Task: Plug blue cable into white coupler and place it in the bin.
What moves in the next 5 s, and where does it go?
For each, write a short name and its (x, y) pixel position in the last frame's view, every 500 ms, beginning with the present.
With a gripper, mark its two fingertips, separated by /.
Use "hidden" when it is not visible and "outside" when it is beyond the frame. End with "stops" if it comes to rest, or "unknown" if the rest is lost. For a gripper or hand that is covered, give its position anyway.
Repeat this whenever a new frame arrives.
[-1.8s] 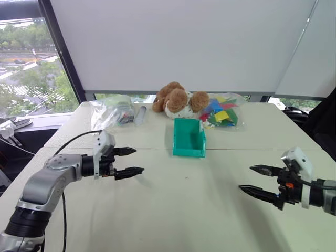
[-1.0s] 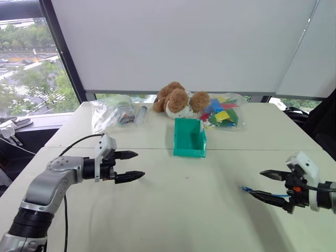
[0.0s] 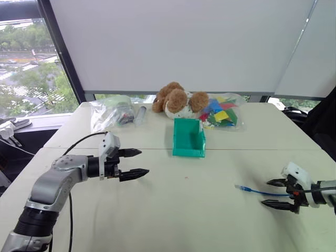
blue cable: (271, 193) (264, 196) (218, 194) (209, 195) (209, 195) (209, 195) (210, 195) (212, 166) (212, 148) (210, 142) (212, 135)
left gripper: (142, 152)/(149, 171) (142, 152)/(150, 171) (144, 152)/(151, 171) (156, 161)/(161, 183) (173, 173)/(173, 197) (180, 180)/(179, 201) (181, 190)/(181, 194) (179, 170)/(179, 174) (178, 157)/(178, 161) stops
right gripper: (266, 183)/(261, 202) (255, 192)/(255, 194) (208, 191)/(208, 193) (196, 182)/(196, 202) (212, 169)/(207, 193) (217, 166)/(209, 189) (216, 166)/(208, 190) (204, 161)/(192, 171) (189, 156)/(179, 158) (178, 152)/(175, 154) (178, 153)/(177, 155)

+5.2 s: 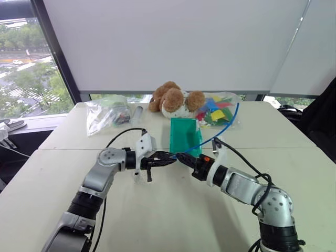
blue cable: (213, 136) (214, 129) (205, 125) (206, 125) (201, 134) (189, 147) (179, 156) (174, 160) (169, 164) (167, 166) (176, 132)
white coupler: (138, 176) (138, 176) (138, 176) (138, 176) (157, 182) (178, 191) (179, 191) (180, 191) (180, 192) (180, 193) (176, 165)
left gripper: (176, 155)/(176, 160) (142, 145)/(149, 166) (133, 164)/(139, 182) (138, 171)/(142, 181) (158, 180)/(161, 188) (179, 188)/(181, 197) (179, 188)/(182, 197) (180, 189)/(183, 197) (180, 189)/(183, 197) (180, 190)/(182, 198) (160, 164)/(163, 185)
right gripper: (177, 153)/(176, 155) (180, 151)/(178, 152) (173, 151)/(172, 152) (174, 151)/(172, 153) (179, 161)/(178, 164) (180, 176)/(179, 179) (178, 181)/(178, 185) (178, 182)/(178, 186) (178, 184)/(178, 188) (177, 185)/(177, 188) (176, 159)/(175, 162)

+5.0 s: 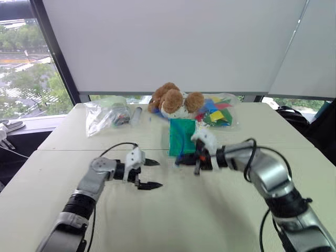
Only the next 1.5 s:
blue cable: (176, 132) (185, 103) (187, 112) (193, 112)
white coupler: (176, 165) (182, 136) hidden (189, 143)
left gripper: (160, 164)/(163, 185) (144, 157)/(153, 174) (143, 154)/(153, 170) (143, 153)/(153, 169)
right gripper: (176, 159)/(175, 162) (182, 129)/(184, 133) (195, 123)/(189, 129) (216, 101)/(201, 110)

